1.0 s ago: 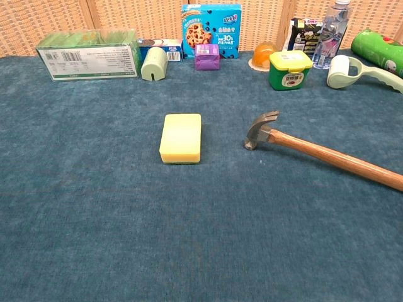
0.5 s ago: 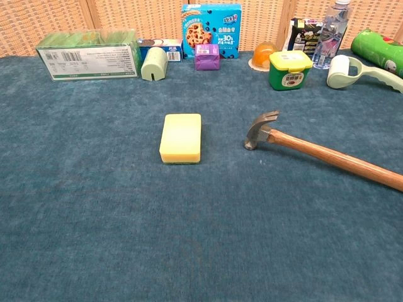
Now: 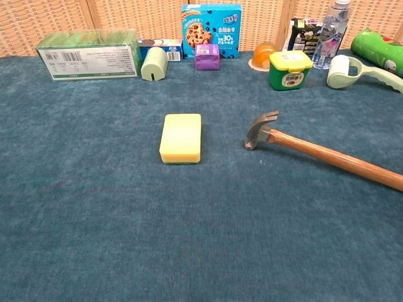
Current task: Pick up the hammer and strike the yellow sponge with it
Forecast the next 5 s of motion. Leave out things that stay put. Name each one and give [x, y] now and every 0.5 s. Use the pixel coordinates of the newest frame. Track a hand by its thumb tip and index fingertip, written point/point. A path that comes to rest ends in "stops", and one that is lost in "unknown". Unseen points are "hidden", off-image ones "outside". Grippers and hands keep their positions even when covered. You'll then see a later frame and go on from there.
claw hammer with wooden handle: [324, 153] [324, 153] [324, 153] [323, 154] [314, 144] [287, 127] [259, 120] [252, 130] [252, 122] [255, 114] [265, 131]
five-fingered robot hand: outside [362, 158]/[334, 99] [323, 166]/[304, 125] [298, 162]/[293, 137] [277, 143]/[283, 125] [250, 121]/[262, 103] [222, 120]/[229, 100] [218, 137]/[220, 118] [215, 127]/[220, 105] [216, 116]/[221, 93] [227, 139]/[227, 119]

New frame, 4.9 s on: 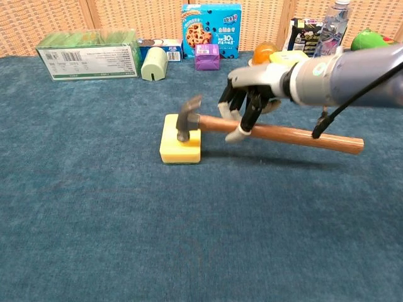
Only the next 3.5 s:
claw hammer with wooden handle: [265, 131] [266, 130] [308, 127] [339, 136] [349, 142] [348, 150] stops
five-fingered robot hand: [227, 139]/[227, 119] [226, 140]/[225, 120] [268, 135]/[269, 115] [302, 144]/[304, 126] [322, 149]/[309, 124] [334, 136]/[310, 106] [388, 87]/[385, 65] outside

